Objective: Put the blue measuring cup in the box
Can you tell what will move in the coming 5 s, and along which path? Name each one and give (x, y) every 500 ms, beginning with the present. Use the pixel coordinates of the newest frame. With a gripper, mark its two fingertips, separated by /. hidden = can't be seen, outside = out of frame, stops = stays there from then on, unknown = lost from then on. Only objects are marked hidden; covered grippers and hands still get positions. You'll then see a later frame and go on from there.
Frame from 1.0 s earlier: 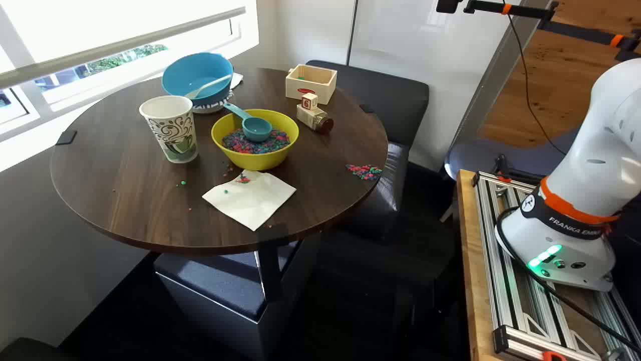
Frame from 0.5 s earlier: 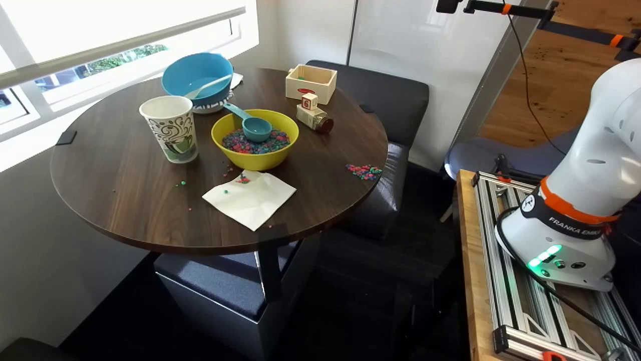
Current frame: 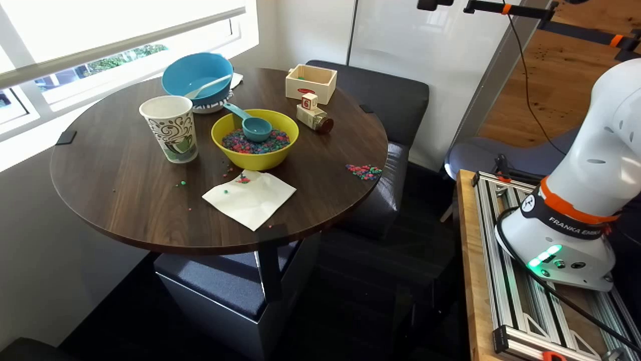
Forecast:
gripper: (443, 5)/(428, 10) (369, 21)/(326, 14) (341, 16)/(296, 7) (330, 52)/(292, 64) (321, 71)/(287, 85) (296, 111)/(269, 129) (276, 123)/(248, 141) (274, 122)/(246, 139) (258, 131)/(241, 141) (254, 131)/(239, 140) (244, 130)/(242, 131)

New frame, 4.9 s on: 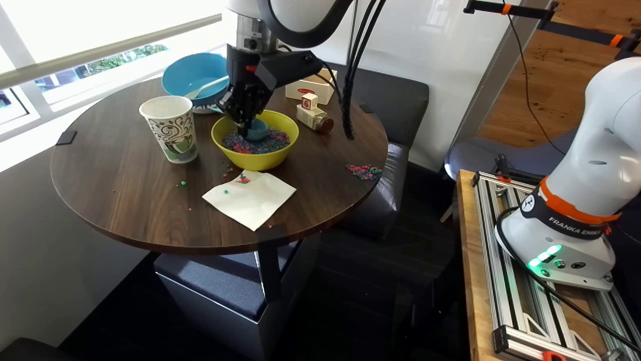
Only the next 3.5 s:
blue measuring cup: (249, 125) (268, 85) (287, 45) (301, 26) (312, 34) (318, 45) (316, 57) (315, 69)
gripper: (246, 134)/(243, 135) (252, 93)/(250, 94) (287, 26)/(285, 26) (293, 29)/(290, 28) (302, 32)/(301, 32) (314, 46)/(313, 46) (317, 59)/(315, 59) (315, 68)/(313, 69)

